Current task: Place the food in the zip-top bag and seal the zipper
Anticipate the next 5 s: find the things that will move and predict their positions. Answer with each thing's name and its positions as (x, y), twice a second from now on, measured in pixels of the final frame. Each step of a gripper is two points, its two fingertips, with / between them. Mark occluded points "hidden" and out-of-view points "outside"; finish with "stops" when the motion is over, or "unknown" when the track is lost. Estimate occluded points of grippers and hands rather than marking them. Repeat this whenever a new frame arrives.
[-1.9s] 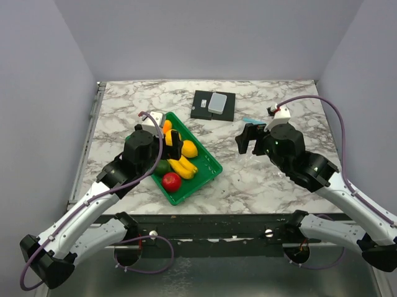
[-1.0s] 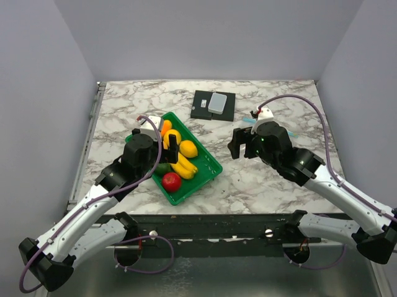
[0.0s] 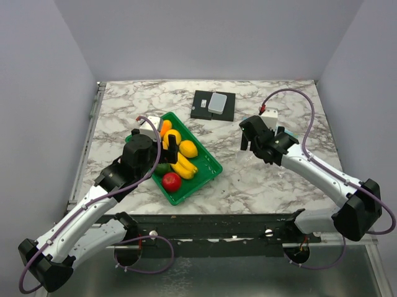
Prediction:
clear zip-top bag with blue zipper: (265, 146) (265, 146) (265, 146) (265, 146) (264, 144) (260, 141) (250, 134) (233, 134) (224, 140) (218, 151) (218, 157)
robot's left gripper: (155, 141)/(178, 146) (155, 142)/(178, 146) (155, 142)/(178, 146) (155, 142)/(178, 147) (155, 142)/(178, 147) (155, 142)/(178, 147) (155, 142)/(178, 147) (156, 143)/(179, 147) (158, 142)/(180, 145) (155, 140)/(173, 139) (165, 142)/(179, 140)
robot's right gripper: (249, 142)/(271, 146) (258, 139)/(279, 145) (258, 141)/(276, 147) (261, 146)/(272, 150) (265, 149)/(265, 149) (266, 145)/(266, 145) (258, 140)/(258, 140) (246, 138)/(246, 138) (242, 145)/(242, 145) (240, 153)/(240, 153) (239, 159)/(239, 159)

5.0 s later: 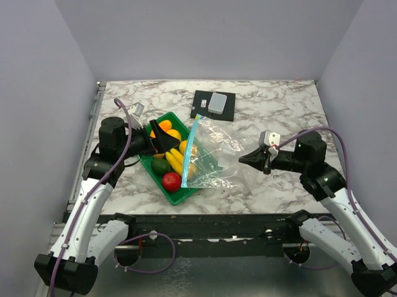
clear zip-top bag with blue zipper: (218, 157) (218, 160) (218, 161) (215, 158) (209, 159) (205, 159) (185, 149) (160, 135) (142, 133) (133, 134) (132, 136)
robot's left gripper: (165, 142)/(179, 140) (172, 143)/(182, 141) (174, 147)/(183, 145) (175, 150)/(183, 149) (179, 153)/(182, 152) (180, 156)/(180, 156) (175, 147)/(175, 147) (155, 127)/(155, 127) (140, 128)/(140, 128) (130, 128)/(130, 128) (128, 130)/(128, 130)
robot's right gripper: (239, 159)/(239, 159) (239, 161)/(239, 161) (239, 162)/(239, 162) (238, 158)/(238, 158) (233, 156)/(233, 156) (228, 153)/(228, 153) (229, 154)/(232, 143) (226, 142)/(233, 131) (219, 137)/(228, 130) (207, 142)/(217, 137) (200, 146)/(209, 142)

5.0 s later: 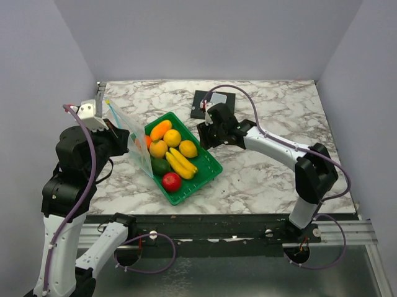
clear zip-top bag with blue zipper: (131, 136) (131, 138) (131, 140) (132, 140) (135, 140) (142, 144) (149, 147) (151, 149) stops
green tray of fruit: (174, 158) (174, 158) (173, 157) (178, 156) (197, 158) (219, 157) (223, 154) stops
red apple: (171, 182) (171, 182) (169, 181) (172, 180) (187, 184) (205, 180) (208, 176) stops
robot's left gripper: (128, 130)/(128, 130) (128, 131)/(128, 131) (128, 133)/(128, 133) (129, 134)/(129, 134) (133, 134)/(133, 134) (140, 137)/(140, 137) (148, 142)/(148, 142) stops
robot's right gripper: (200, 146)/(209, 142) (202, 150)/(209, 147) (203, 152)/(204, 152) (209, 154)/(211, 153) (228, 158)/(230, 158) (249, 161)/(251, 160) (251, 159)/(256, 159) (241, 143)/(250, 142) (212, 150)/(222, 147) (195, 161)/(205, 157) (191, 163)/(201, 159)

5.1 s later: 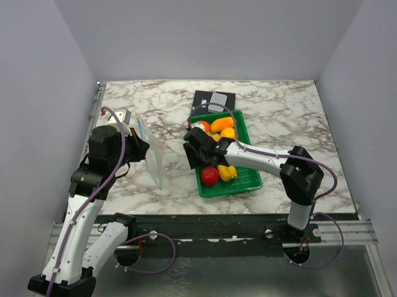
clear zip-top bag with blue zipper: (151, 150) (151, 151) (151, 151) (151, 151) (154, 151) (160, 152) (166, 152) (172, 153) (176, 153) stops
green tray of fruit: (224, 153) (225, 153) (231, 154) (242, 157) (249, 156) (256, 153) stops
red apple: (209, 176) (210, 176) (223, 178) (234, 181) (240, 179) (244, 176) stops
robot's left gripper: (149, 144)/(149, 144) (149, 145)/(149, 145) (149, 145)/(149, 145) (149, 145)/(149, 145) (152, 146)/(152, 146) (156, 146)/(156, 146) (159, 146)/(159, 146) (169, 148)/(169, 148) (172, 149)/(172, 149) stops
robot's right gripper: (190, 164)/(201, 160) (195, 164)/(198, 163) (206, 167)/(208, 166) (216, 169)/(218, 169) (225, 167)/(226, 167) (229, 161)/(231, 161) (218, 154)/(227, 152) (194, 143)/(205, 140) (181, 151)/(192, 146) (179, 154)/(188, 150) (184, 149)/(184, 149)

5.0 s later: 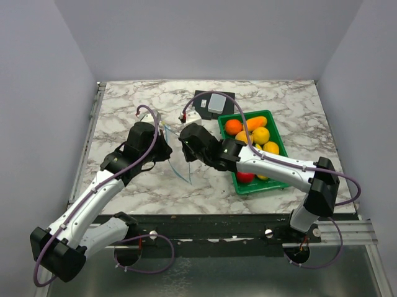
clear zip-top bag with blue zipper: (177, 153) (177, 152) (176, 151) (175, 149) (176, 149) (175, 149) (177, 146) (180, 142) (177, 142) (174, 142) (173, 144)
robot's left gripper: (172, 149)/(172, 149) (170, 153)/(172, 153) (168, 154)/(171, 154) (169, 154)/(169, 154) (167, 147)/(167, 147) (159, 145)/(159, 145) (155, 141)/(155, 141) (164, 137)/(164, 137) (171, 139)/(171, 139) (173, 141)/(173, 141) (173, 143)/(173, 143)
robot's right gripper: (184, 149)/(184, 149) (183, 147)/(183, 147) (182, 146)/(182, 146) (182, 146)/(182, 146) (192, 152)/(192, 152) (201, 151)/(201, 151) (200, 149)/(200, 149) (198, 145)/(200, 145) (192, 143)/(202, 141) (208, 142)/(222, 140) (234, 161)/(250, 161)

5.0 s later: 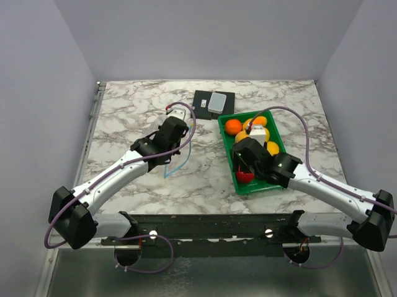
clear zip-top bag with blue zipper: (173, 144) (173, 144) (173, 144) (173, 144) (173, 144) (173, 144) (174, 144) (174, 144) (176, 144) (181, 144) (184, 142)
red apple: (245, 174) (245, 174) (245, 174) (245, 174) (245, 174) (239, 169) (223, 161) (206, 152) (191, 151) (186, 151) (186, 150)
robot's right gripper: (234, 162)/(251, 161) (239, 171)/(261, 172) (239, 167)/(260, 170) (238, 169)/(258, 171) (239, 171)/(255, 173) (242, 163)/(256, 165) (223, 153)/(237, 152) (202, 152)/(213, 150) (186, 149)/(197, 148) (182, 152)/(193, 150) (181, 148)/(194, 147)

